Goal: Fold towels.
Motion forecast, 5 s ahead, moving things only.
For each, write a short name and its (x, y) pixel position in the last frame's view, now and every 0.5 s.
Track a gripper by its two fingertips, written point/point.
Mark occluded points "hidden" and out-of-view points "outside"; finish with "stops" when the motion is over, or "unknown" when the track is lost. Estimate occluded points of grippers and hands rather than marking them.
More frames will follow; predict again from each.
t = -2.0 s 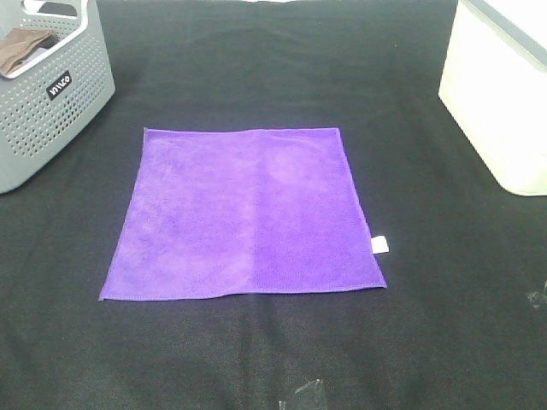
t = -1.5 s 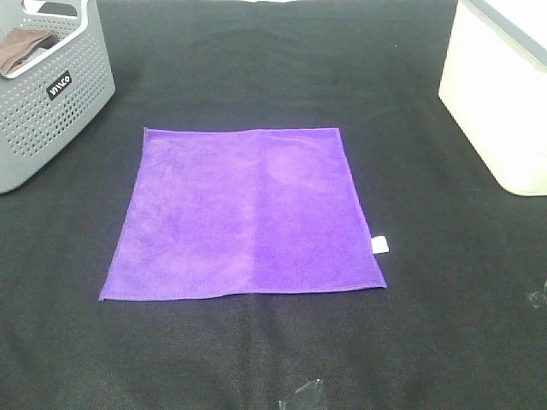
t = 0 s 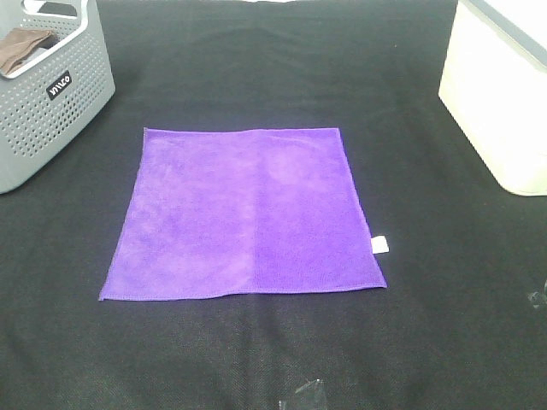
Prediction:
left gripper: outside outside outside outside outside (63, 235)/(7, 253) (96, 246)/(27, 263) (103, 247)/(41, 264) (108, 247)/(51, 264) (120, 249)/(66, 266) (145, 257)/(94, 272)
right gripper: outside outside outside (511, 184)/(545, 205) (447, 175)/(527, 193) (405, 200)/(480, 216) (383, 233)/(446, 251) (375, 231)/(435, 251) (370, 229)/(427, 250) (353, 229)/(406, 252) (326, 236)/(373, 254)

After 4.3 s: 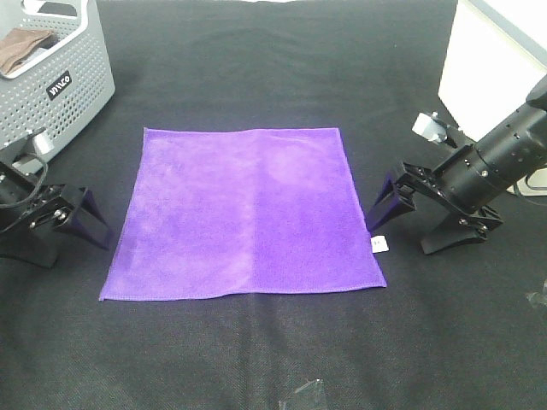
purple towel: (244, 214) (244, 214) (244, 214) (244, 214) (241, 220) (240, 218) (243, 197) (246, 178) (248, 179) (248, 183) (248, 186)
left gripper: (109, 245)/(53, 263) (134, 253)/(81, 270) (155, 262)/(111, 273) (161, 275)/(138, 275) (139, 291)/(127, 288) (127, 275)/(117, 273) (142, 212)/(132, 211) (169, 156)/(160, 155) (178, 157)/(168, 155) (178, 163)/(149, 161) (178, 168)/(129, 166)
right gripper: (369, 228)/(425, 250) (334, 231)/(385, 253) (324, 245)/(364, 254) (327, 261)/(347, 257) (336, 270)/(349, 265) (342, 255)/(354, 250) (342, 200)/(353, 196) (336, 149)/(346, 147) (340, 158)/(350, 155) (335, 153)/(358, 159) (329, 148)/(366, 164)

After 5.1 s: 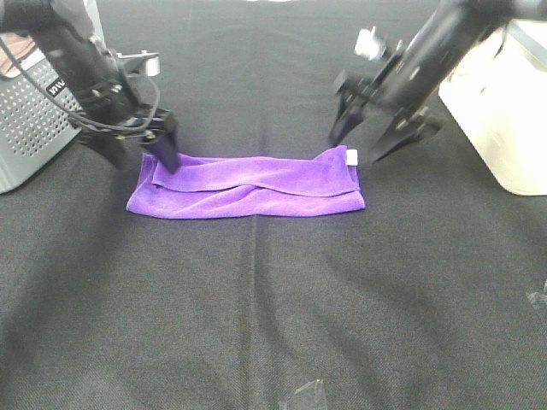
purple towel: (248, 186) (248, 186) (248, 186) (252, 186) (247, 185) (231, 183) (211, 169) (229, 172) (252, 177) (256, 179) (256, 179)
left gripper: (174, 168)/(121, 166) (145, 165)/(96, 178) (153, 179)/(108, 193) (178, 183)/(140, 188) (180, 184)/(154, 183) (151, 179)/(141, 176) (147, 133)/(138, 130) (207, 142)/(197, 140) (277, 161)/(266, 158) (328, 127)/(278, 130) (280, 112)/(231, 112)
right gripper: (333, 143)/(373, 160) (344, 134)/(389, 147) (344, 134)/(389, 147) (344, 134)/(389, 147) (345, 134)/(389, 147) (347, 130)/(392, 143) (366, 98)/(416, 114) (373, 74)/(424, 91) (379, 51)/(431, 68) (391, 26)/(447, 42) (407, 34)/(463, 46)

